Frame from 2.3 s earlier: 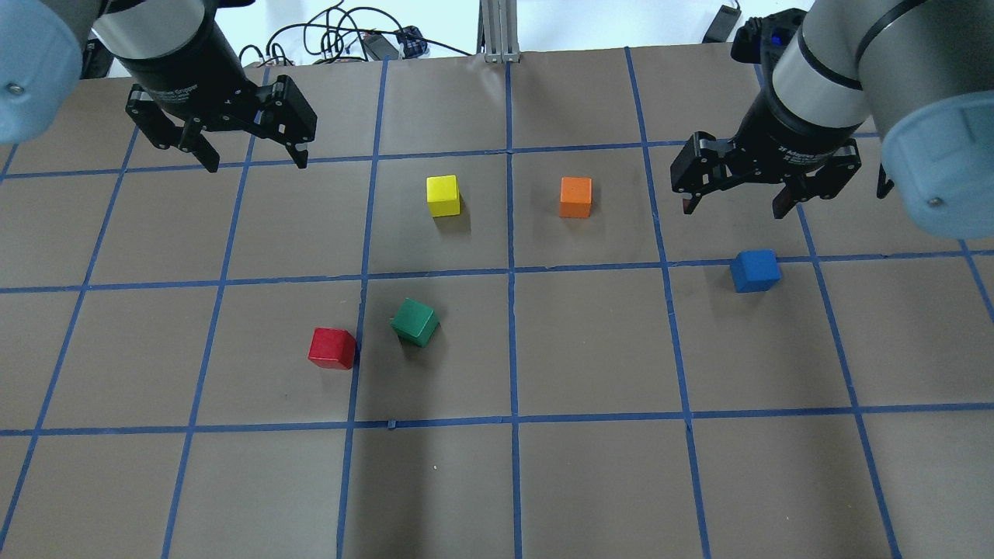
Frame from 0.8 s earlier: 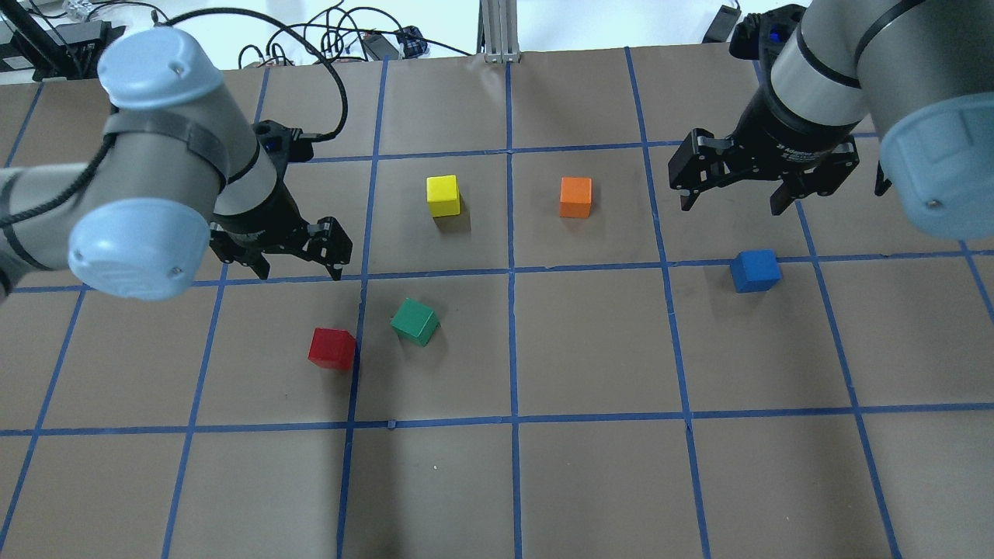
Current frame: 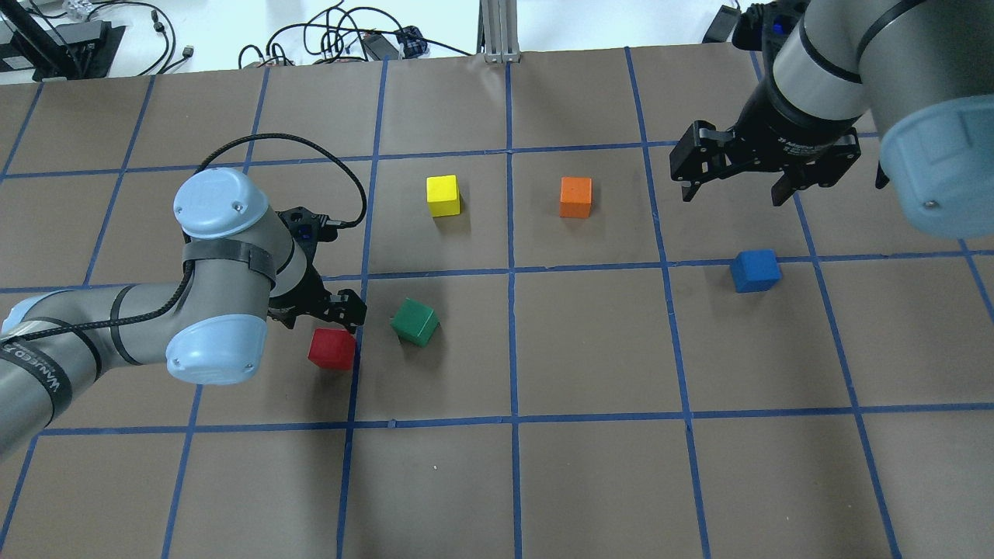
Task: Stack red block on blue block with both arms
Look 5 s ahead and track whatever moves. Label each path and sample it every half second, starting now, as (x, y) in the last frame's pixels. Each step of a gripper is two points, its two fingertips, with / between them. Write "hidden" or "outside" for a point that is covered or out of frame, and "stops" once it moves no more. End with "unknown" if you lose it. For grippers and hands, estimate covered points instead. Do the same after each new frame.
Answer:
red block: (332, 348) (332, 348) (331, 342) (335, 299) (397, 276) (467, 256) (514, 248) (513, 261) stops
robot's left gripper: (294, 323)/(351, 327) (305, 340)/(351, 343) (314, 339)/(346, 341) (315, 296)/(349, 298) (388, 240)/(423, 238) (483, 237)/(518, 233) (496, 246)/(529, 243) (494, 262)/(528, 259) (446, 193)/(506, 188) (320, 155)/(393, 159) (232, 188)/(311, 190)
robot's right gripper: (688, 194)/(771, 198) (688, 188)/(771, 192) (690, 183)/(772, 188) (691, 182)/(774, 187) (691, 181)/(773, 185) (690, 181)/(773, 185) (690, 181)/(773, 185) (692, 178)/(775, 183) (712, 156)/(797, 163) (713, 173)/(797, 181) (675, 196)/(751, 201)

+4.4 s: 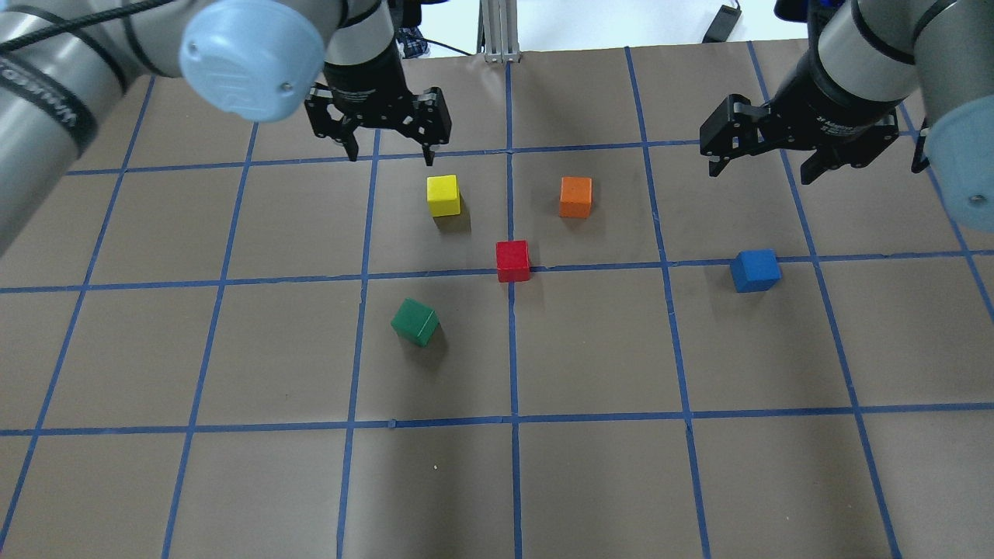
red block: (513, 261) (513, 261) (513, 261) (513, 261) (513, 261) (513, 261) (514, 261) (516, 260) (539, 245) (614, 218) (724, 227)
robot's left gripper: (354, 156)/(424, 159) (239, 178)/(317, 183) (229, 205)/(310, 198) (219, 194)/(300, 185) stops
robot's right gripper: (715, 169)/(799, 176) (689, 190)/(767, 196) (604, 218)/(675, 217) (546, 232)/(610, 229) (531, 233)/(591, 235) (497, 238)/(553, 239) (491, 252)/(545, 252) (498, 259)/(538, 260) (509, 245)/(542, 246) (599, 213)/(636, 216) (707, 222)/(746, 224)

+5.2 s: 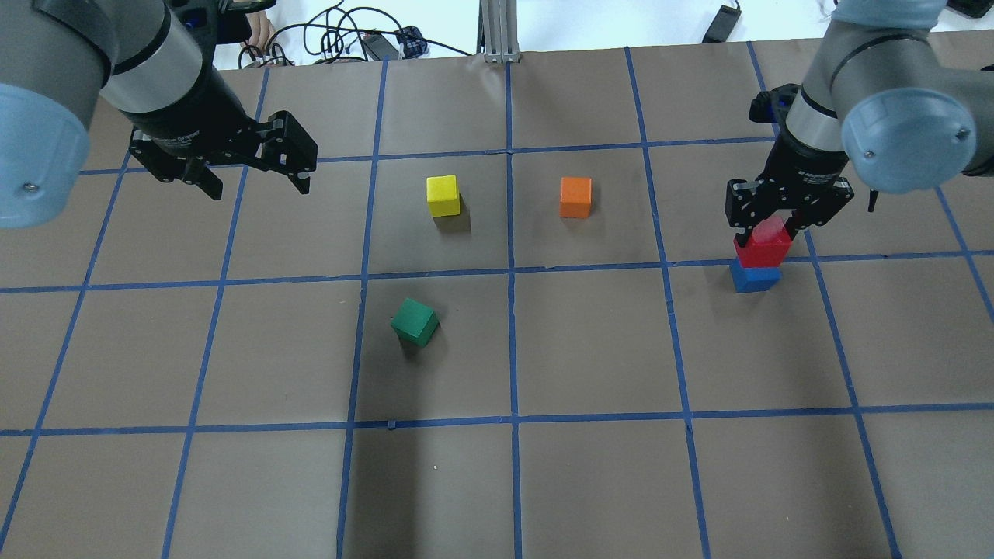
red block: (763, 244) (785, 255) (782, 253) (776, 253) (772, 255) stops
robot's right gripper: (742, 241)/(781, 241) (770, 255)/(805, 252) (765, 253)/(801, 248) (754, 253)/(788, 249) (754, 253)/(788, 249) (754, 254)/(788, 251) (753, 257)/(787, 253) (749, 248)/(807, 243) (773, 221)/(843, 224) (761, 207)/(842, 216) (692, 216)/(775, 224)

